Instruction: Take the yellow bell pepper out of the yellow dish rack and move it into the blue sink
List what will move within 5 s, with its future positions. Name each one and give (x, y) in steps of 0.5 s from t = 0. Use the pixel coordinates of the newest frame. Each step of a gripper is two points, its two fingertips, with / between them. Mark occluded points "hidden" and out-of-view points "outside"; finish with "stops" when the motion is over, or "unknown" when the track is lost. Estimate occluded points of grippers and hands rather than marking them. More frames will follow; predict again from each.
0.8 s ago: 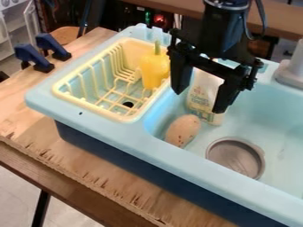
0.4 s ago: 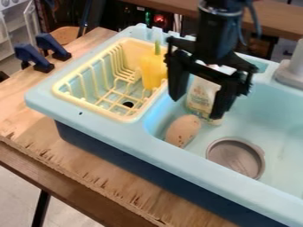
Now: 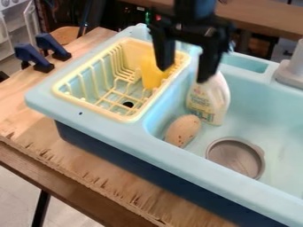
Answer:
yellow bell pepper: (157, 68) (157, 68) (157, 68) (157, 68) (157, 68) (157, 68) (153, 56) (180, 34) (234, 36) (256, 74) (254, 104)
black robot gripper: (163, 69)/(201, 82) (141, 34)/(176, 41) (129, 33)/(161, 39) (131, 45)/(161, 51) (141, 51)/(161, 56) (149, 55)/(158, 57) (147, 42)/(154, 45) (173, 16)/(181, 18) (226, 13)/(235, 15) (248, 54)/(257, 56) (248, 89)/(256, 92)

